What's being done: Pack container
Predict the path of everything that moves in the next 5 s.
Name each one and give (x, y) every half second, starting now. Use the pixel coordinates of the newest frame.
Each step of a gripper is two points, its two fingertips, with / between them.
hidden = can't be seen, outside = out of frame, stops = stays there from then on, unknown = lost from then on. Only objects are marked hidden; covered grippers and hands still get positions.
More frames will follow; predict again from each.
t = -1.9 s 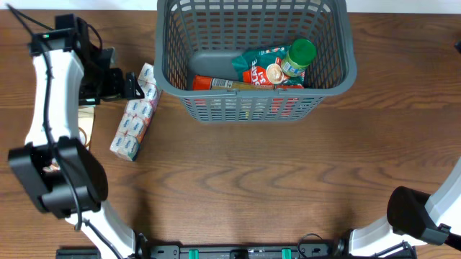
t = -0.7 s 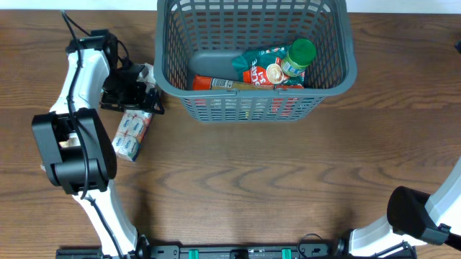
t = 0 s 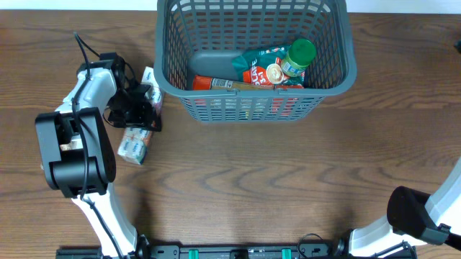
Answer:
tissue multipack: (142, 116) (131, 95) (108, 46) (145, 40) (191, 41) (237, 42) (244, 52) (245, 64) (243, 68) (237, 74) (237, 74)
left gripper: (158, 129)/(128, 120) (142, 101)/(122, 96) (122, 44)/(97, 43) (158, 43)/(135, 37) (202, 50)/(183, 38) (247, 58)/(231, 39) (249, 70)/(236, 50) (245, 84)/(233, 64) (242, 86)/(231, 67) (240, 84)/(218, 64) (155, 61)/(109, 55)

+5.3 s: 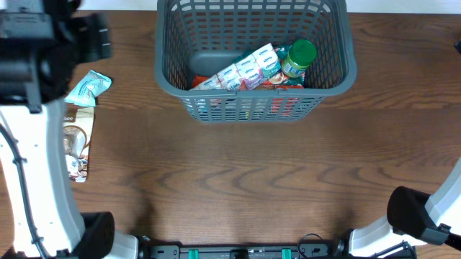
beige and brown food pouch: (67, 144) (67, 144) (67, 144) (67, 144) (67, 144) (67, 144) (69, 144) (74, 142) (66, 115) (127, 64) (202, 20)
left gripper: (109, 49)/(50, 50) (48, 77)/(4, 76) (73, 112)/(32, 115) (86, 138)/(43, 137) (81, 136)/(41, 136) (79, 136)/(41, 137) (90, 139)/(50, 139) (83, 138)/(66, 137) (69, 112)/(58, 111) (133, 55)/(120, 54) (211, 9)/(198, 4)

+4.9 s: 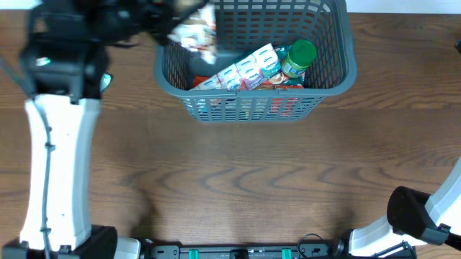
beige and brown food pouch: (191, 19) (244, 24) (236, 36) (221, 52) (211, 64) stops
small teal packet: (89, 88) (89, 88) (89, 88) (89, 88) (89, 88) (89, 88) (89, 88) (89, 88) (89, 88) (90, 88) (95, 80)
left gripper: (200, 6)/(186, 3) (256, 21)/(245, 11) (244, 36)/(234, 26) (228, 41)/(214, 30) (225, 20)/(198, 11) (112, 45)/(57, 45) (81, 66)/(40, 66) (104, 85)/(69, 81) (104, 87)/(68, 81) (110, 95)/(79, 90) (102, 86)/(89, 81)

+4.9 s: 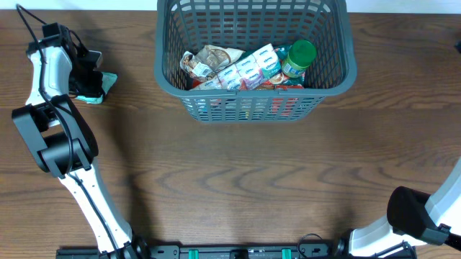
small teal packet: (94, 87) (98, 53) (102, 19) (197, 20) (272, 38) (291, 53) (287, 64) (267, 85) stops
left gripper: (102, 94)/(88, 89) (106, 57)/(93, 51) (110, 20)/(98, 14) (204, 35)/(190, 23) (274, 57)/(262, 43) (289, 70)/(279, 57) (291, 77)/(278, 61) (289, 77)/(261, 53) (238, 55)/(209, 36) (141, 76)/(86, 72) (122, 81)/(62, 79)

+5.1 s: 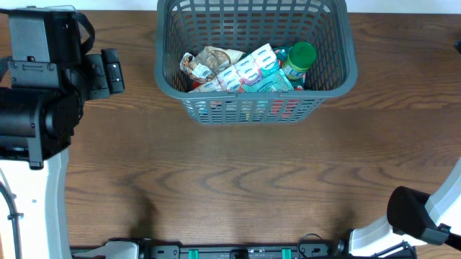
left gripper: (122, 81)/(62, 79) (90, 90)/(23, 97) (87, 106)/(17, 119) (125, 134)/(60, 146) (151, 151)/(91, 162) (157, 153)/(103, 159) (159, 155)/(109, 156) stops

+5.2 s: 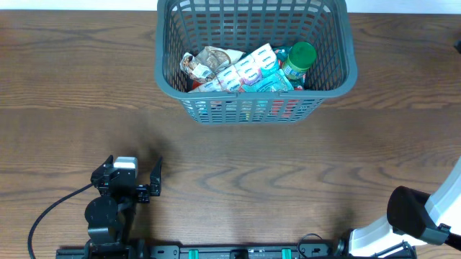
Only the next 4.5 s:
right gripper: outside outside (398, 45)/(460, 61) (385, 94)/(450, 108) (343, 132)/(398, 140) (328, 145)/(379, 149) (323, 147)/(372, 150) stops

